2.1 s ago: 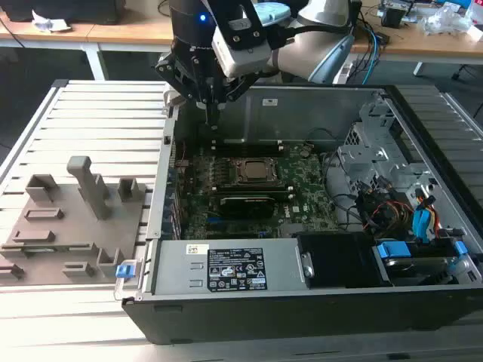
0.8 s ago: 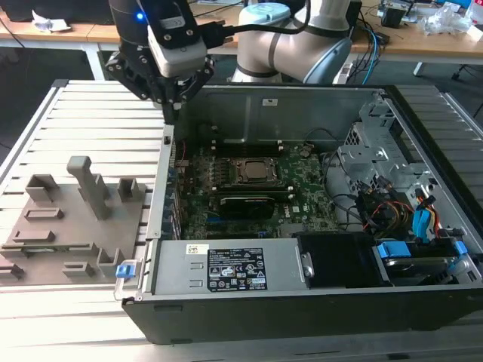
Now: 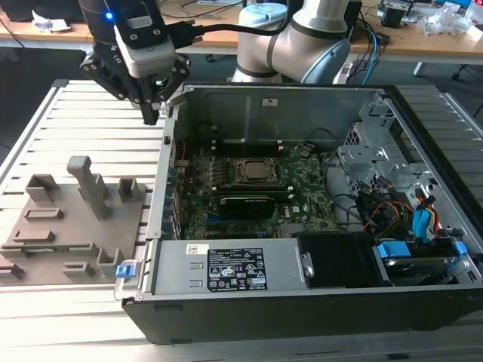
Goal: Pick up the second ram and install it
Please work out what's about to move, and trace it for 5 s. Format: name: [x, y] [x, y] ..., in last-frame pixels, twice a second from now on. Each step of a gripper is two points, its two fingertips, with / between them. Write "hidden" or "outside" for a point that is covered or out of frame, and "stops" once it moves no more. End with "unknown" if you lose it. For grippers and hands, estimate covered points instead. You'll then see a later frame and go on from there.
gripper: [150, 133]/[150, 133] [138, 133]/[137, 133] [129, 134]/[129, 134] [119, 134]/[118, 134] [103, 134]/[103, 134] [87, 135]/[87, 134] [73, 135]/[73, 135] [61, 135]/[61, 135] [52, 135]/[51, 135] [46, 140]/[45, 140] [39, 148]/[38, 148]

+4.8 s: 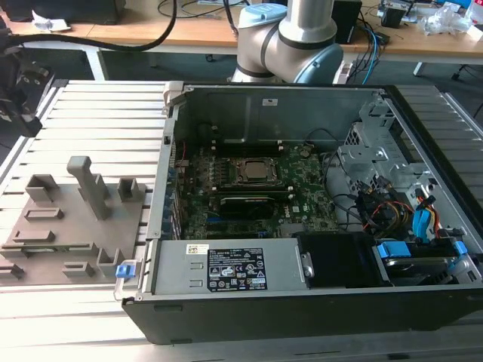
gripper: [41, 145]/[40, 145] [38, 149]/[37, 149] [34, 153]/[34, 153] [30, 160]/[29, 160] stops

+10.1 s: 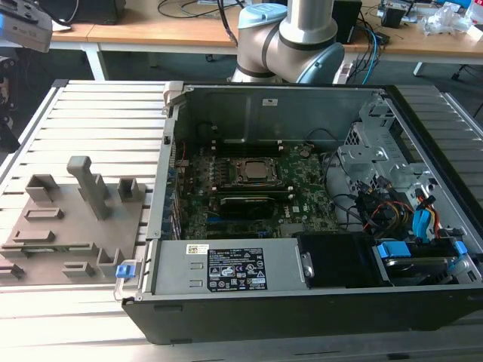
gripper: [19, 163]/[19, 163] [23, 158]/[15, 169] [24, 156]/[14, 171] [22, 157]/[13, 172] [23, 165]/[14, 181] [24, 169]/[15, 185] [26, 172]/[17, 188] [27, 176]/[19, 191] [29, 179]/[21, 194] [30, 181]/[22, 197] [33, 185]/[25, 201]

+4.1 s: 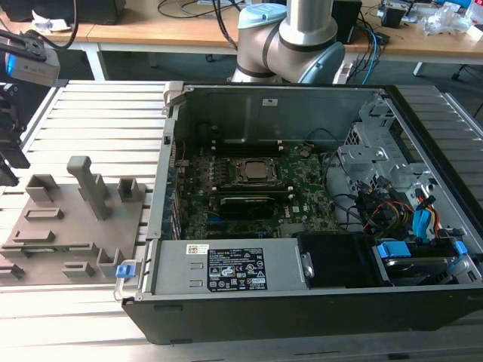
gripper: [29, 179]/[21, 195] [31, 182]/[22, 197] [33, 186]/[25, 201] [35, 188]/[27, 203] [36, 190]/[29, 205] [38, 193]/[30, 208] [39, 194]/[31, 209] [40, 196]/[33, 211] [41, 198]/[34, 213] [43, 199]/[35, 214] [45, 202]/[37, 217]

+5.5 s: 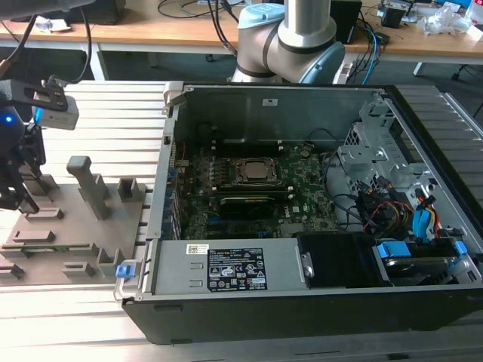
gripper: [46, 204]/[39, 219] [48, 206]/[41, 221] [49, 208]/[43, 223] [51, 210]/[44, 225] [52, 212]/[46, 227] [54, 214]/[47, 228] [56, 223]/[49, 238] [56, 231]/[50, 246] [59, 237]/[53, 252] [58, 245]/[52, 259] [59, 247]/[55, 262]

